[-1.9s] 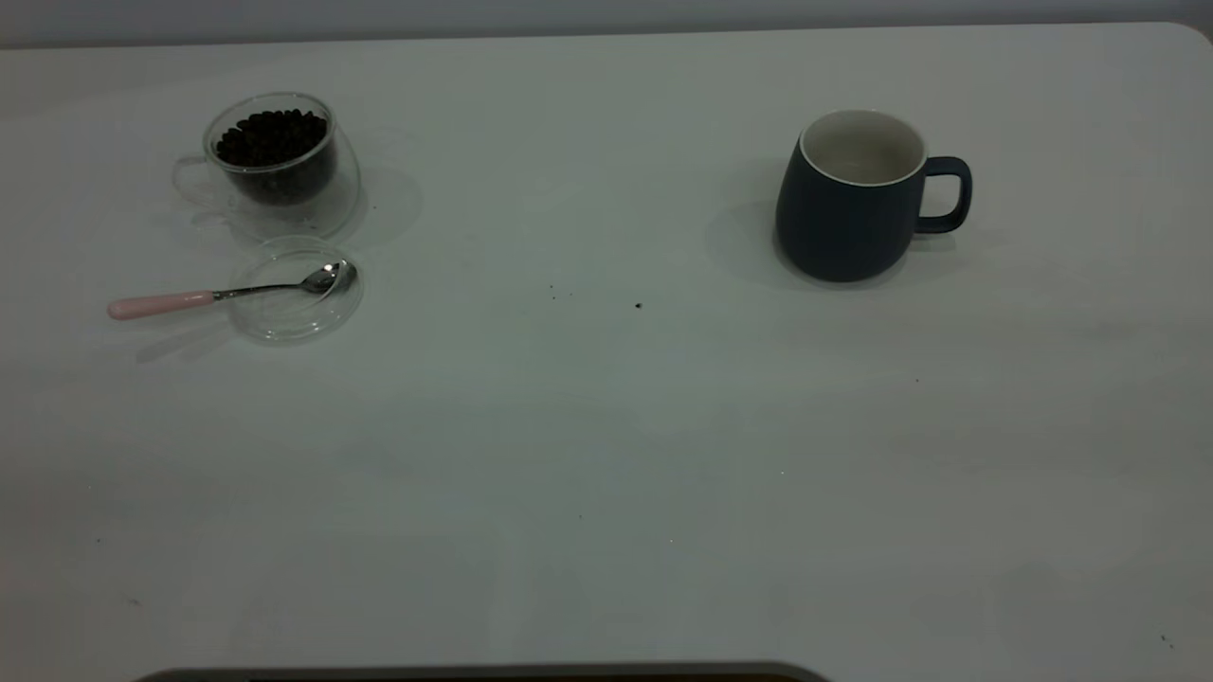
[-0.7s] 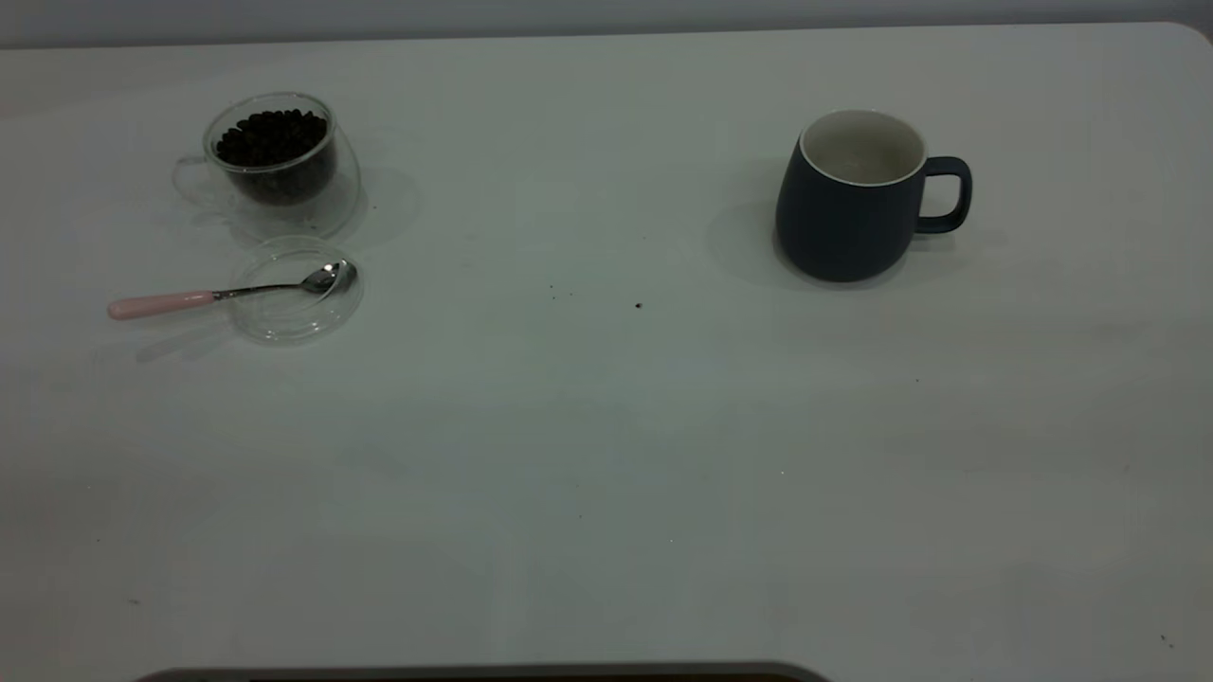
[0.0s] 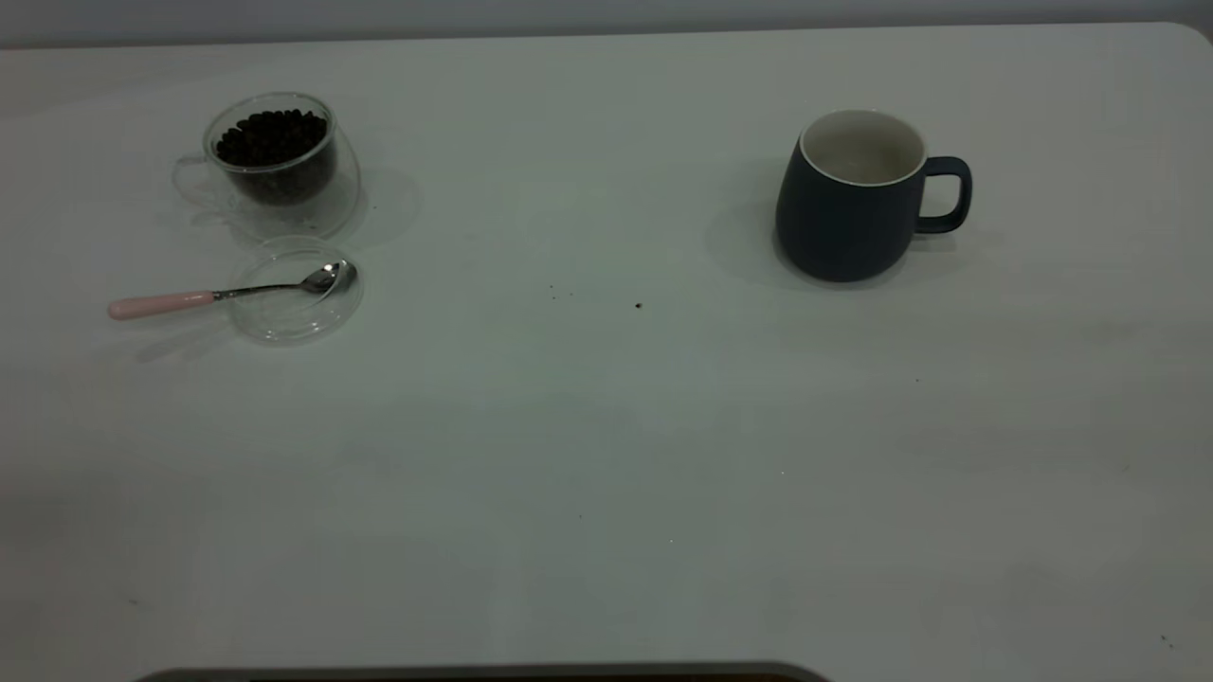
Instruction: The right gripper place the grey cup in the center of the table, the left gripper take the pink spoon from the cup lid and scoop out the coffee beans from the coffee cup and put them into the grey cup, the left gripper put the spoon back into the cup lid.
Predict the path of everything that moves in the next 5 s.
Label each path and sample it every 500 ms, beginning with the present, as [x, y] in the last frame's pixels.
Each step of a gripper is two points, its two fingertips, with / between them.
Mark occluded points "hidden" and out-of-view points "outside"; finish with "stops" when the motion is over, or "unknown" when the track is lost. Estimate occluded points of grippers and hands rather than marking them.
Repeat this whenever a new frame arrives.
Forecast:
dark grey mug: [862, 195] [862, 195] [862, 195] [862, 195] [862, 195] [852, 194] [721, 182] [644, 189] [622, 193] stops
robot's right gripper: outside outside outside [1100, 85]/[1155, 27] [1034, 205]/[1035, 143] [942, 208]/[945, 155] [782, 201]/[785, 147] [697, 217]/[699, 162] [744, 167]/[765, 131] outside outside

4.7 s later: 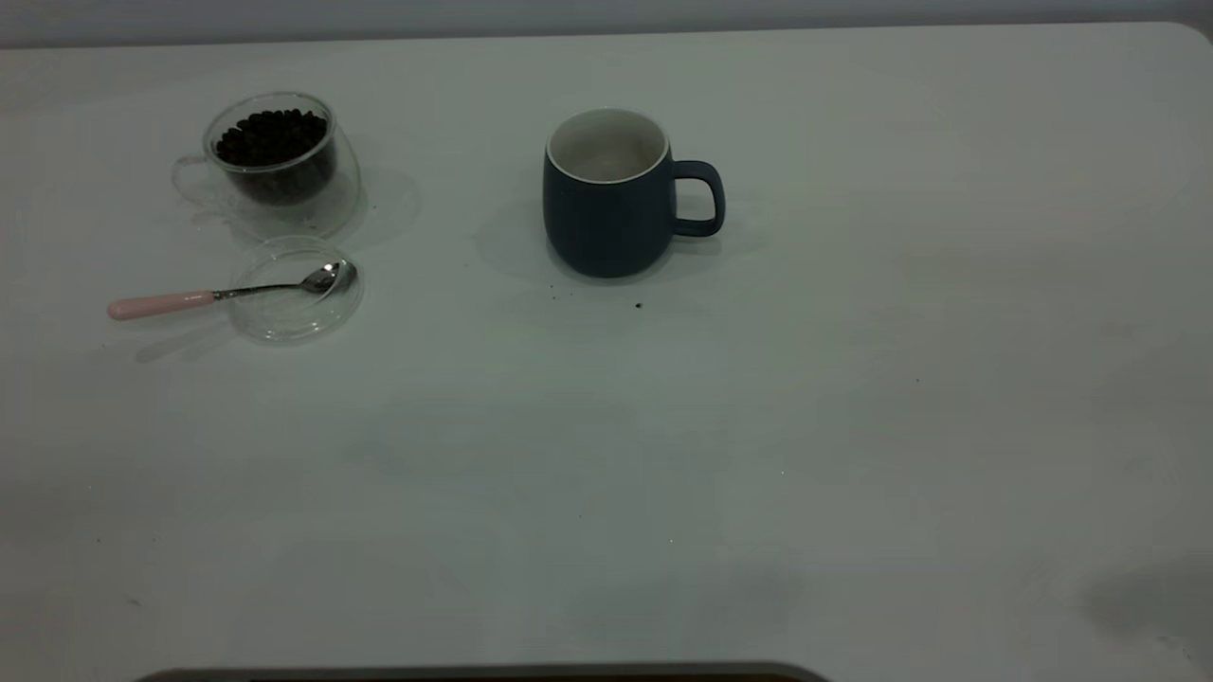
robot's left gripper: outside outside outside outside outside outside outside outside outside outside [7, 361]/[28, 304]

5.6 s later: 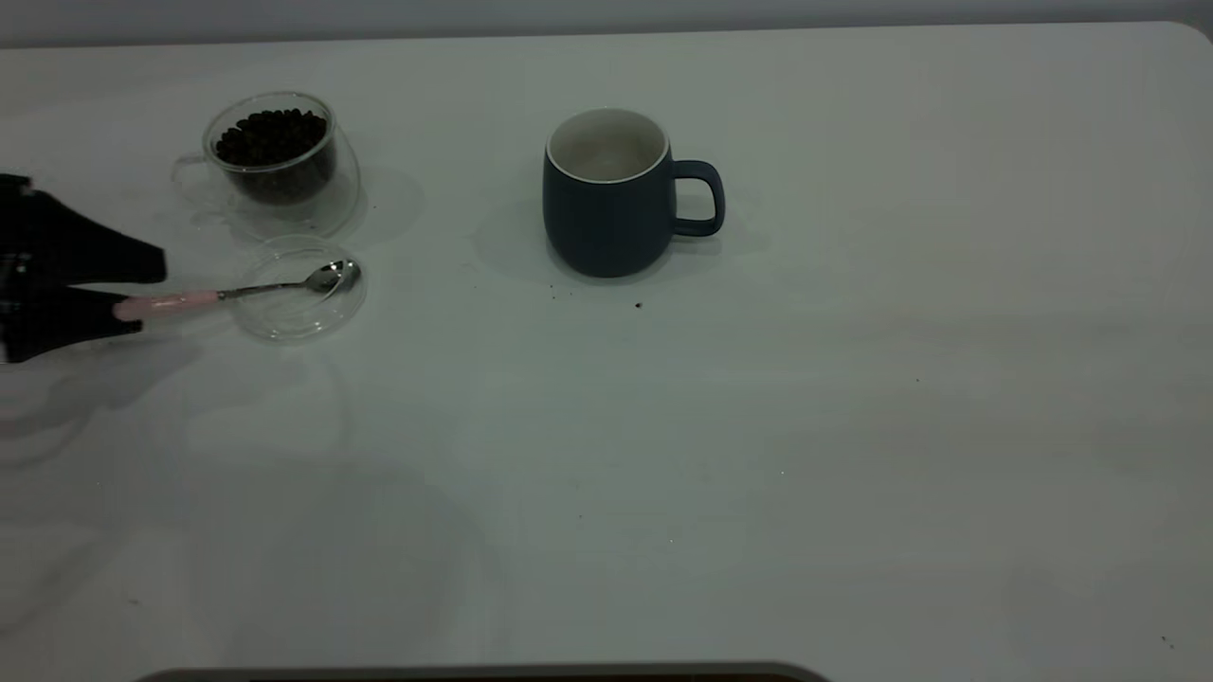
pink-handled spoon: [239, 292] [243, 292] [243, 292] [242, 290] [240, 282] [236, 281] [221, 288] [197, 197] [188, 177] [180, 158] [184, 152]
robot's left gripper: [128, 319]/[153, 269] [138, 325]/[167, 278] [157, 351]/[184, 300] [158, 329]/[179, 285] [162, 334]/[180, 299] [163, 294]/[168, 283] [134, 308]/[140, 298] [86, 169]/[91, 158] [65, 82]/[70, 72] [90, 151]/[97, 142] [108, 169]/[114, 159]

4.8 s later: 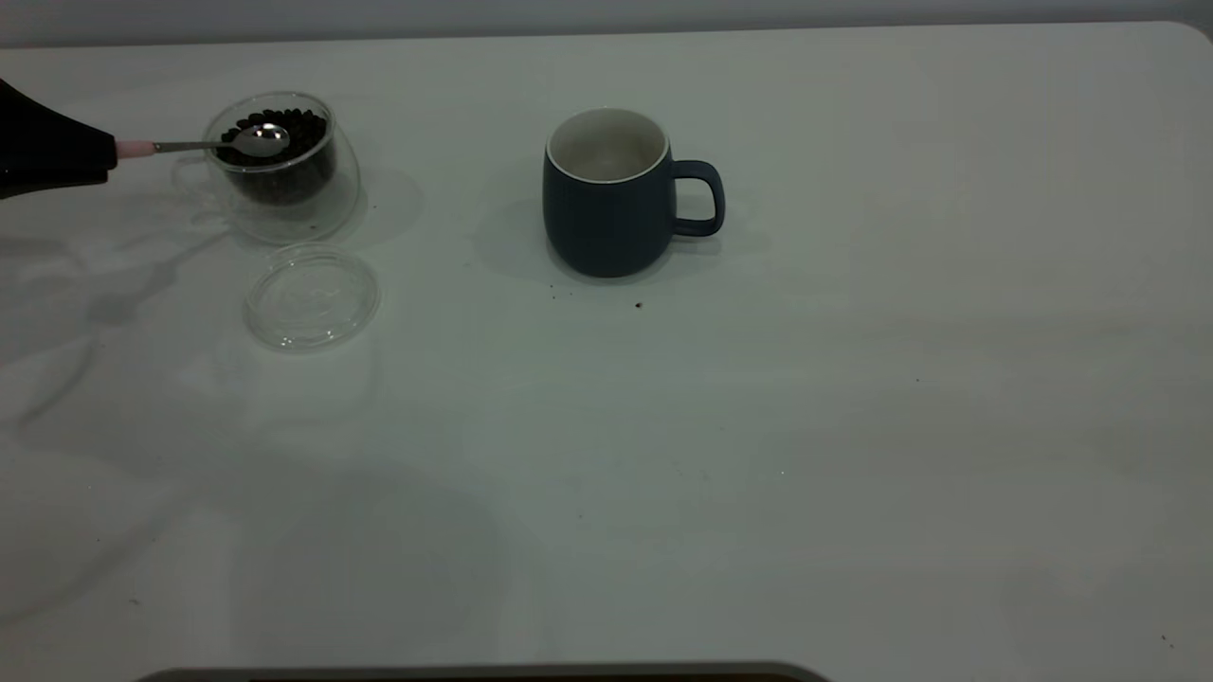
pink-handled spoon: [174, 146] [198, 160] [201, 161] [191, 155] [181, 136] [177, 119] [188, 102] [294, 97] [451, 95] [508, 127] [514, 133]
robot's left gripper: [99, 161]/[105, 152] [132, 183]/[137, 173] [137, 181]/[141, 169] [132, 175]/[136, 163] [105, 164]/[107, 150] [101, 148]/[101, 134] [106, 135]/[105, 120] [220, 128]/[220, 112] [374, 122]/[375, 107] [452, 149]/[456, 135] [459, 152]/[465, 144]

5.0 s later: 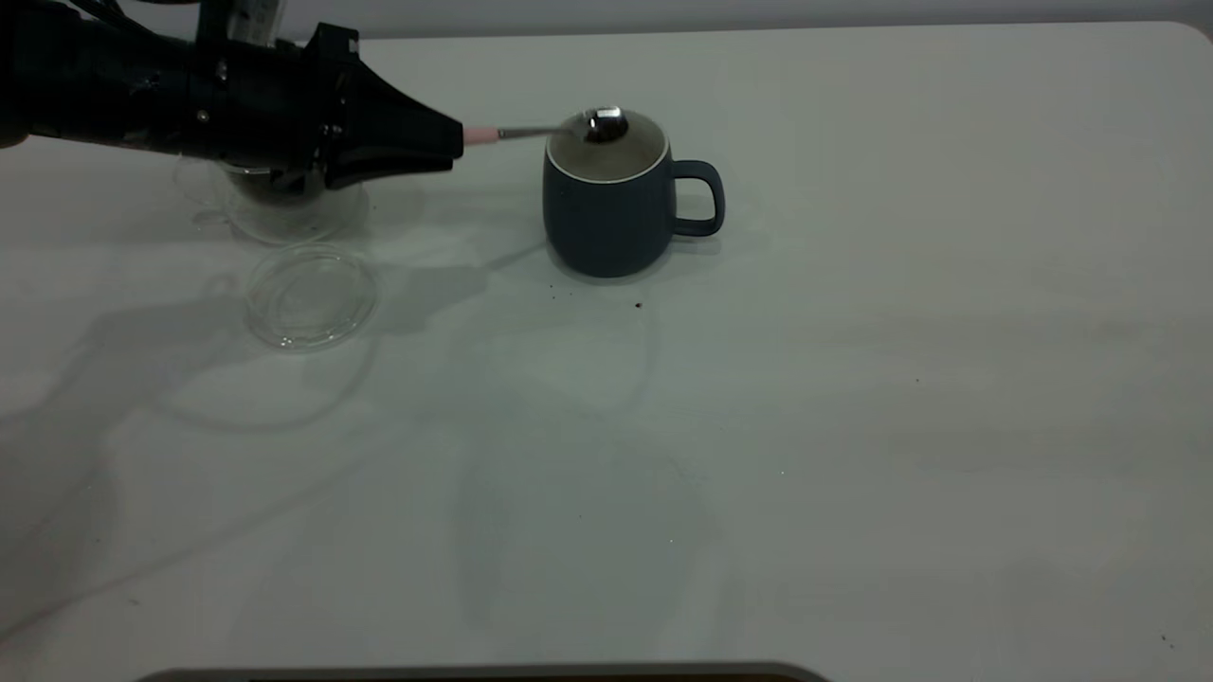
pink-handled spoon: [514, 133] [512, 107] [485, 45] hidden [167, 227] [191, 270] [212, 299] [222, 305] [233, 310] stops
robot's left gripper: [459, 152]/[465, 144] [457, 131]/[464, 125] [443, 94]/[449, 87] outside [55, 173]/[57, 158] [106, 309]/[109, 296] [133, 342]/[134, 328] [141, 340]/[143, 326] [139, 363]/[145, 314] outside/[16, 177] outside

